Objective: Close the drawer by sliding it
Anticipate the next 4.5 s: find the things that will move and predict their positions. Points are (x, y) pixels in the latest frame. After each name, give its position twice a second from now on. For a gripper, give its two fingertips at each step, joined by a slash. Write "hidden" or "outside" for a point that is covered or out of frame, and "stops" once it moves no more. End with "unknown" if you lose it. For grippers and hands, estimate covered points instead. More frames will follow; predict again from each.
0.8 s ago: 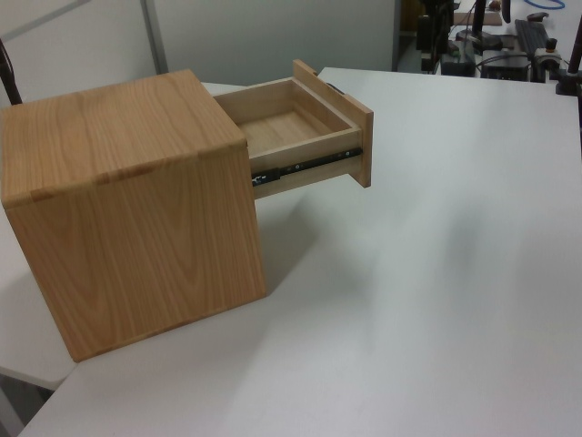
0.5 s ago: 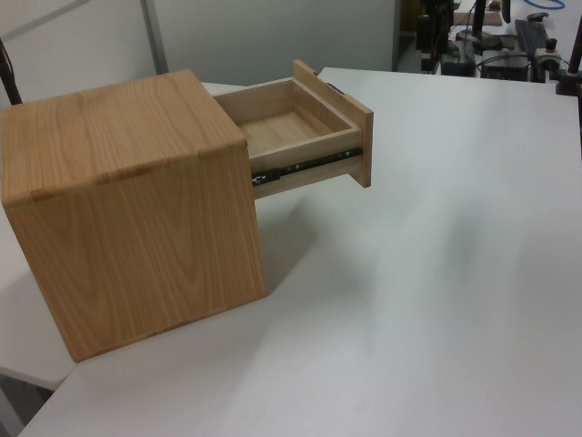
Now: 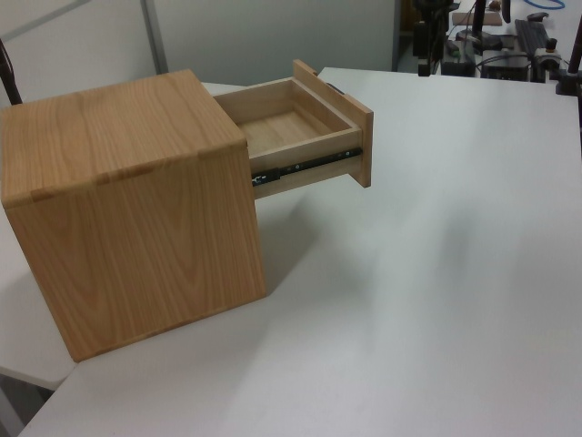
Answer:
wooden drawer with black handle: (291, 134) (291, 134) (291, 134) (282, 136) (252, 143) (215, 154) (189, 160) (178, 163) stops
gripper: (438, 60)/(425, 77) (424, 71)/(429, 81) (392, 88)/(394, 90) (357, 102)/(358, 105) (314, 124)/(315, 127) (280, 146)/(280, 147) (248, 159)/(248, 160) (241, 151)/(240, 152) (247, 136)/(246, 138) (360, 92)/(353, 99)

